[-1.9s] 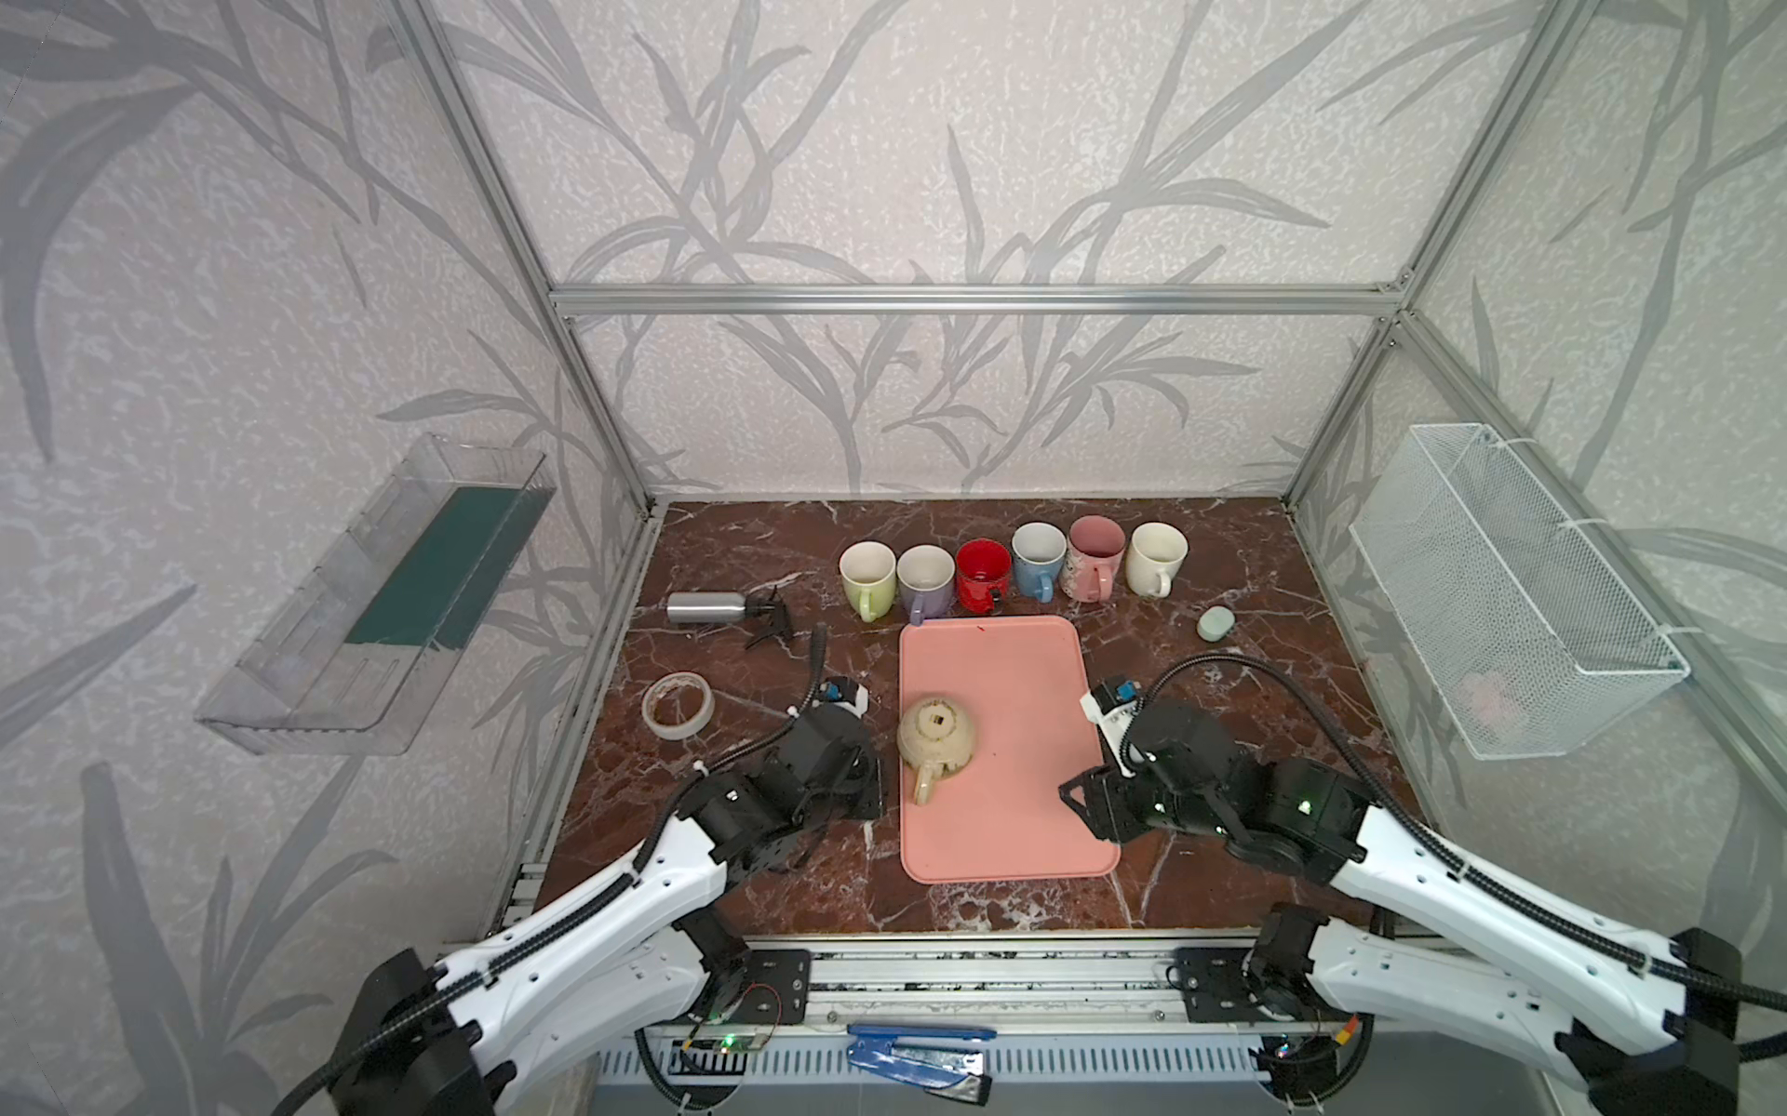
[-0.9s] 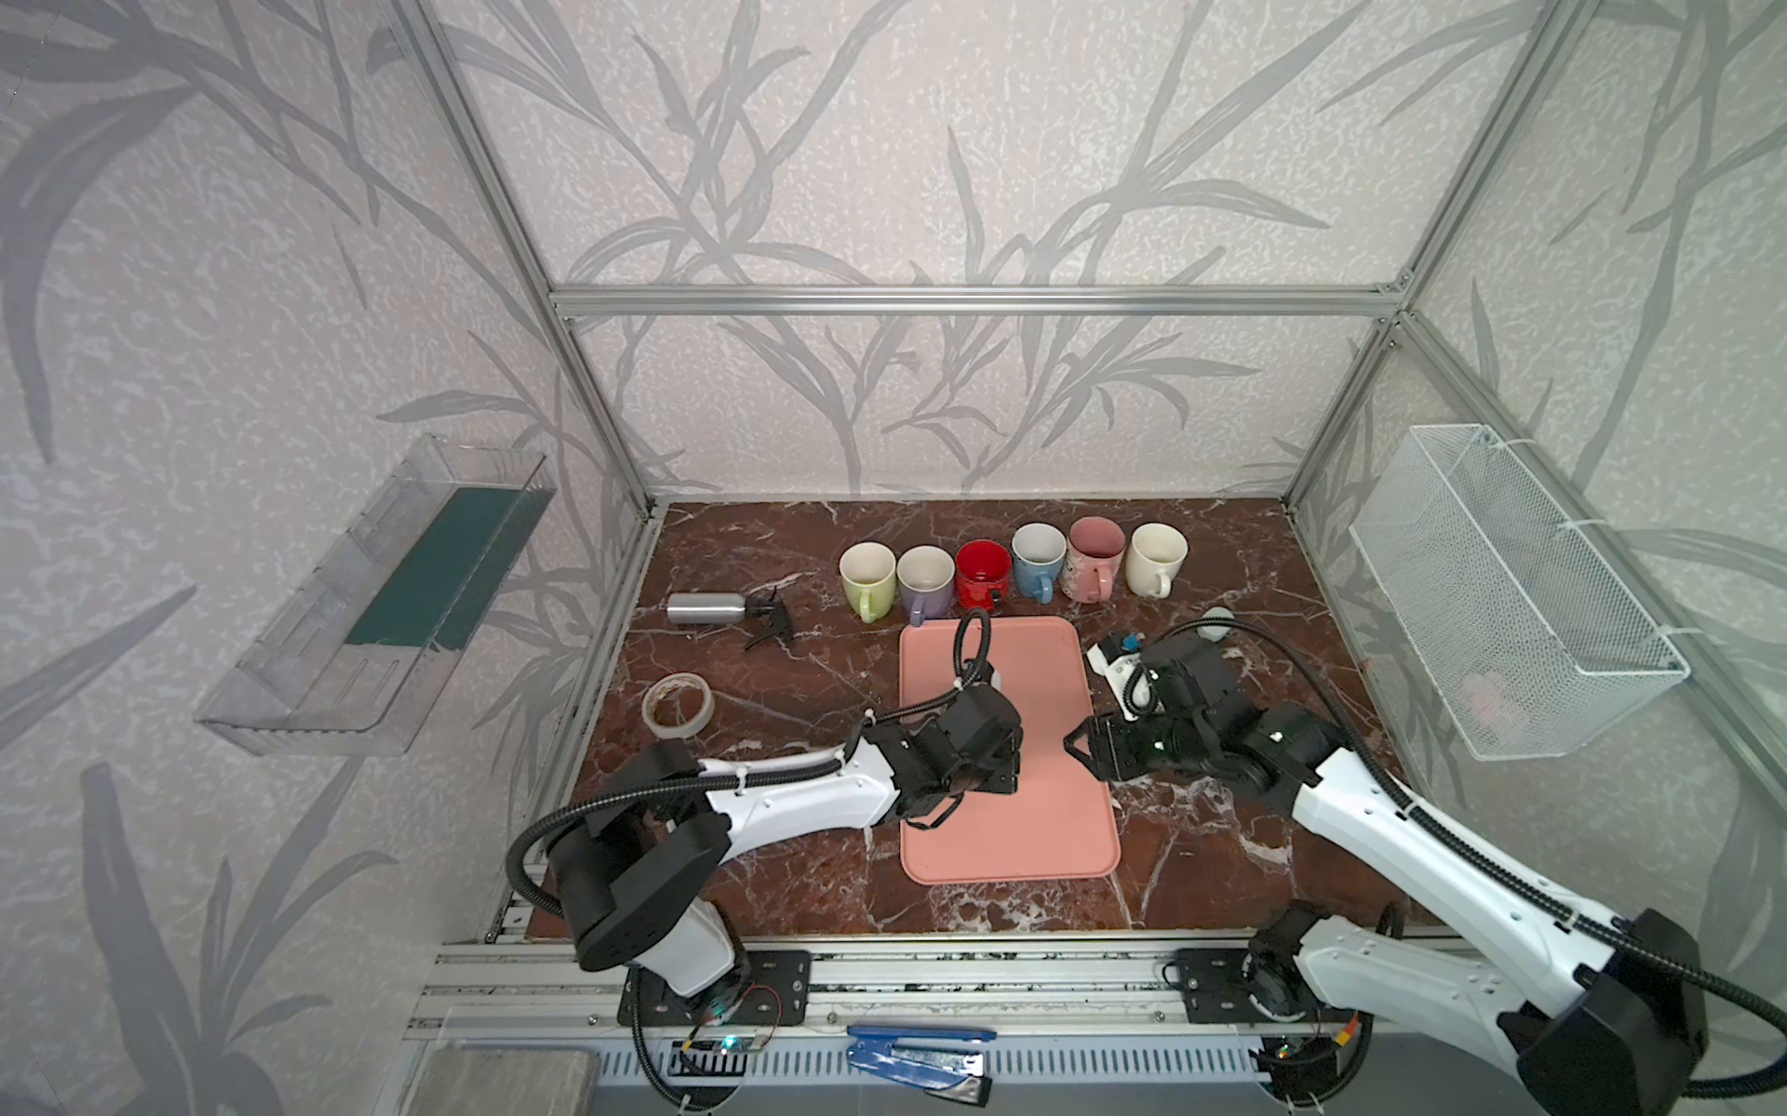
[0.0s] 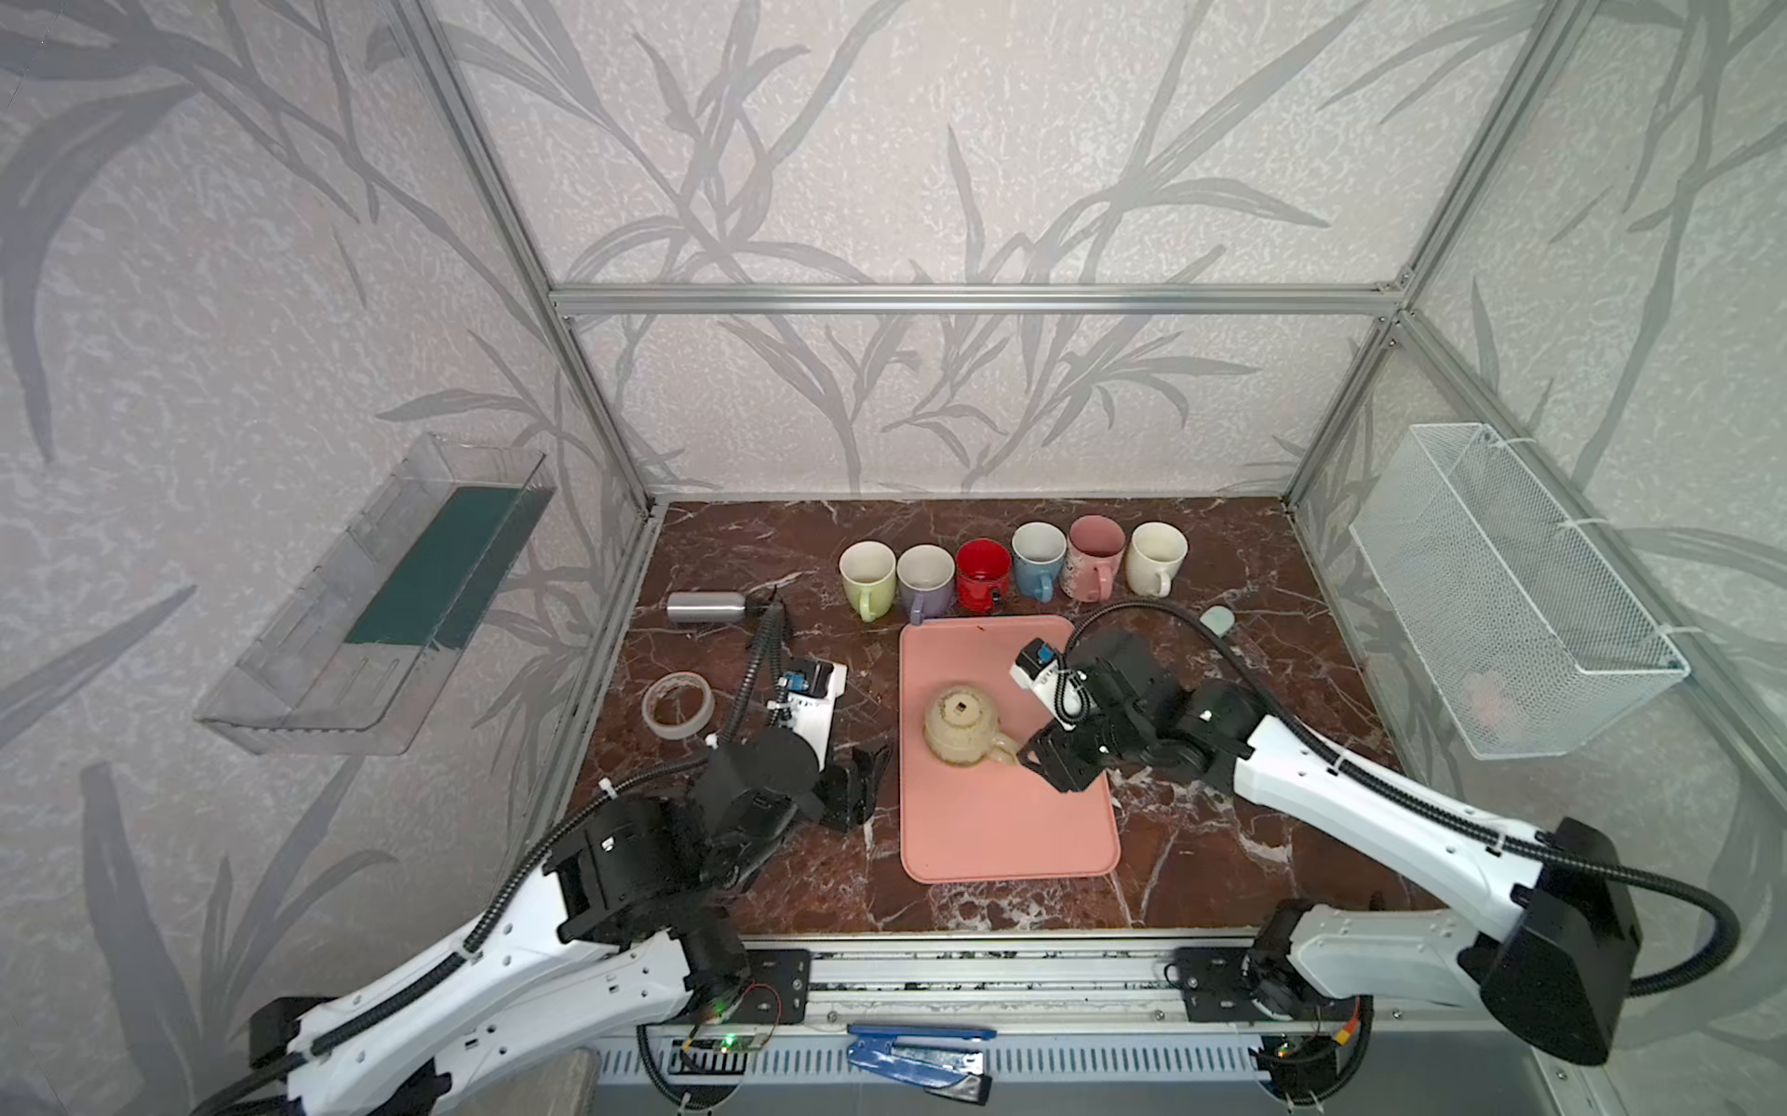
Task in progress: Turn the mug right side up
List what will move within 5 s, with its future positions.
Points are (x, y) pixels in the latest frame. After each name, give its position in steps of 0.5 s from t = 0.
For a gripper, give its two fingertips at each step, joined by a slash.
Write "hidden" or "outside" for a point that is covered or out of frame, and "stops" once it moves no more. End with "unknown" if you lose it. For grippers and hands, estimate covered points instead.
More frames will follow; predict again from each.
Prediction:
beige mug: (963, 725) (963, 725) (963, 725) (963, 724) (966, 720) (978, 720) (985, 711) (990, 682) (995, 651) (997, 633) (997, 627)
robot's left gripper: (841, 729)/(894, 746) (821, 707)/(875, 738) (791, 704)/(847, 727) (791, 703)/(846, 725) (790, 705)/(845, 728) (802, 705)/(856, 728) (814, 706)/(867, 726) (873, 735)/(915, 744) (917, 737)/(948, 742) (963, 714)/(985, 716) (989, 688)/(1002, 687)
robot's right gripper: (1019, 762)/(1048, 735) (1027, 771)/(1047, 744) (1006, 763)/(1025, 737) (997, 755)/(1007, 741) (994, 751)/(1002, 742) (999, 750)/(1008, 743) (1014, 737)/(1023, 733) (1019, 715)/(1025, 713) (1022, 680)/(1026, 680) stops

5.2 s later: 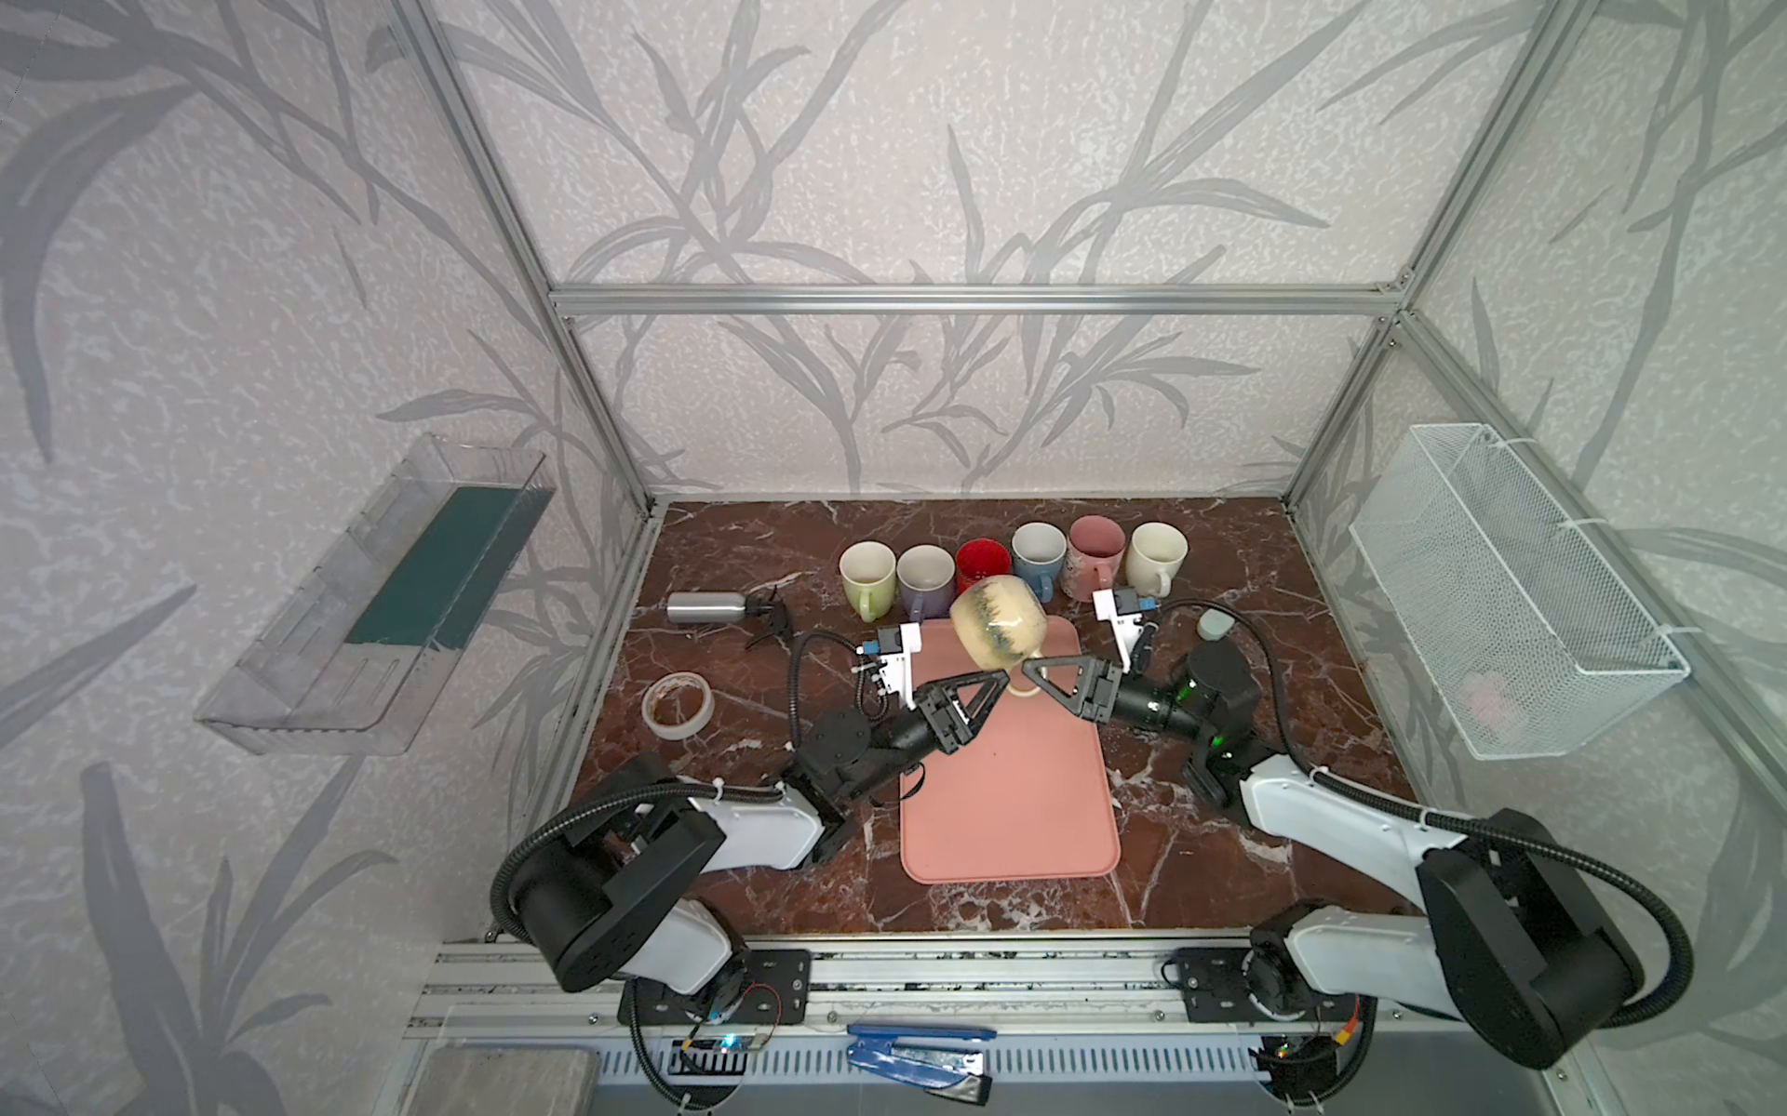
beige mug: (997, 625) (997, 621) (997, 617) (996, 614) (988, 624) (961, 635) (918, 634) (863, 628) (823, 628) stops
robot's left gripper: (993, 676)/(1005, 677) (1005, 672)/(1013, 672) (1014, 666)/(1020, 666) (1013, 664)/(1015, 664) (1006, 673)/(1009, 672) (978, 692)/(982, 692) (946, 685)/(949, 683) (878, 657)/(881, 655) (835, 671)/(840, 667) (820, 663)/(826, 658) (816, 659)/(822, 654)
robot's right gripper: (1024, 666)/(1025, 665) (1021, 662)/(1022, 662) (1019, 659)/(1020, 658) (1014, 657)/(1015, 657) (1007, 666)/(1009, 664) (996, 681)/(999, 679) (991, 684)/(996, 685) (978, 666)/(982, 666) (978, 676)/(985, 674) (985, 683)/(993, 679) (991, 685)/(999, 679)

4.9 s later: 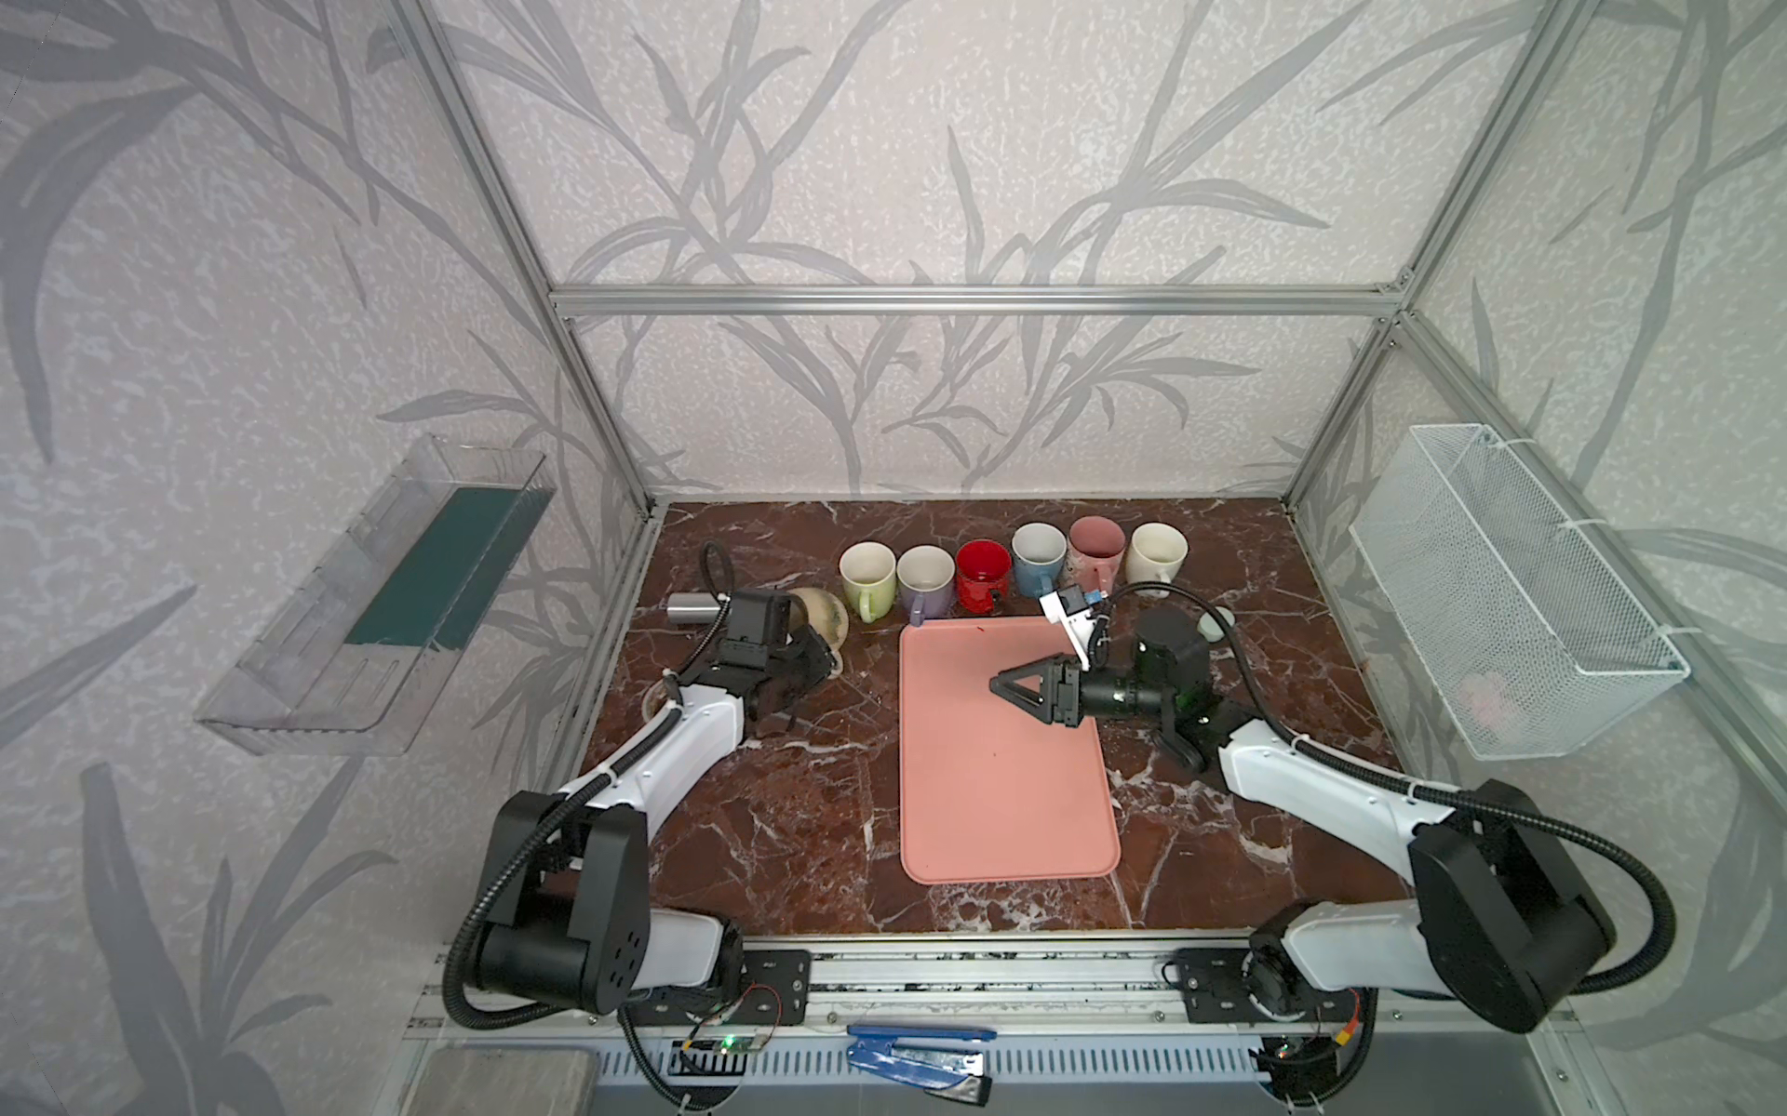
robot's left gripper: (819, 658)/(825, 653) (818, 659)/(825, 655) (810, 650)/(818, 647) (808, 641)/(816, 639) (807, 637)/(815, 637) (808, 640)/(816, 641) (795, 636)/(826, 640) (758, 619)/(830, 621) (710, 665)/(786, 660) (684, 654)/(756, 641) (687, 650)/(755, 637)
robot's right gripper: (991, 684)/(999, 679) (992, 686)/(999, 680) (991, 684)/(999, 679) (991, 682)/(998, 677) (990, 680)/(997, 675) (990, 679)/(996, 674) (990, 677)/(996, 672) (1016, 673)/(1033, 653) (1116, 633)/(1170, 634) (1182, 654)/(1256, 665) (1208, 655)/(1283, 669)

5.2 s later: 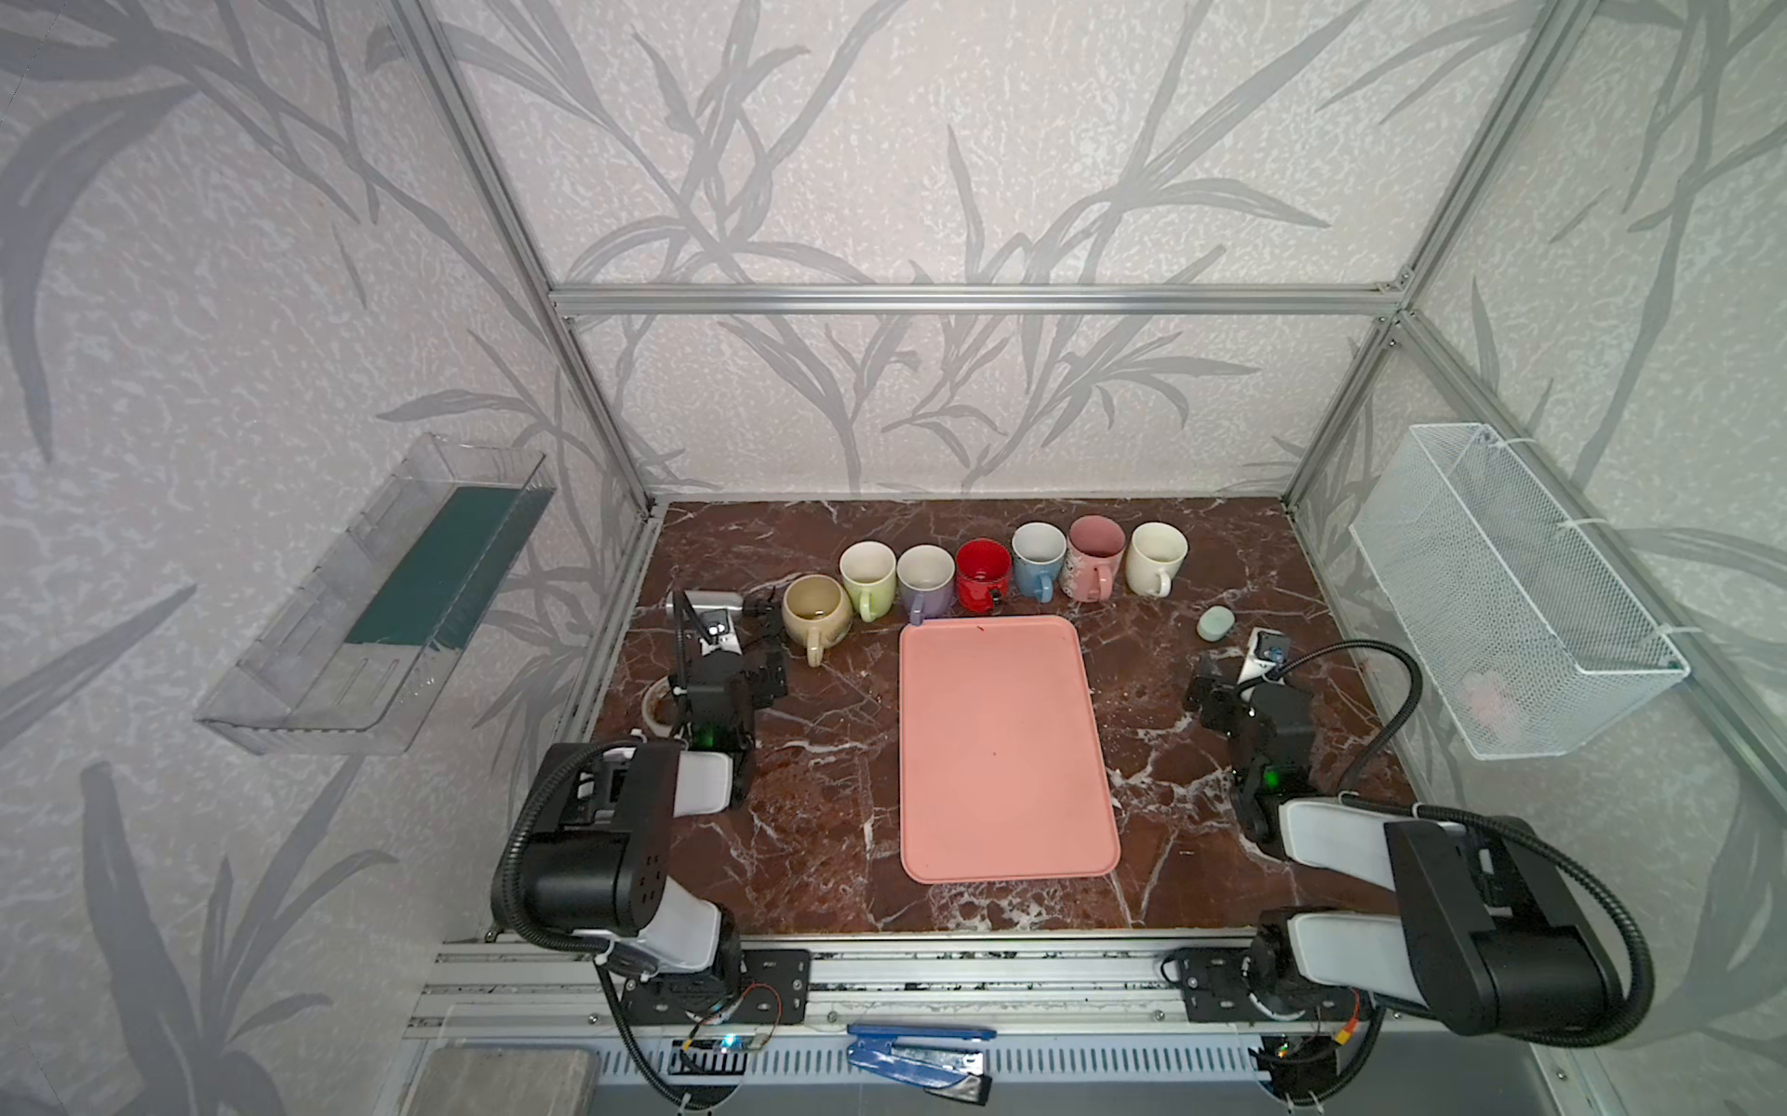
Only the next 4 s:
robot's right gripper: (1204, 660)/(1278, 674) (1180, 669)/(1252, 673) (1144, 630)/(1211, 621) (1136, 649)/(1202, 637) stops

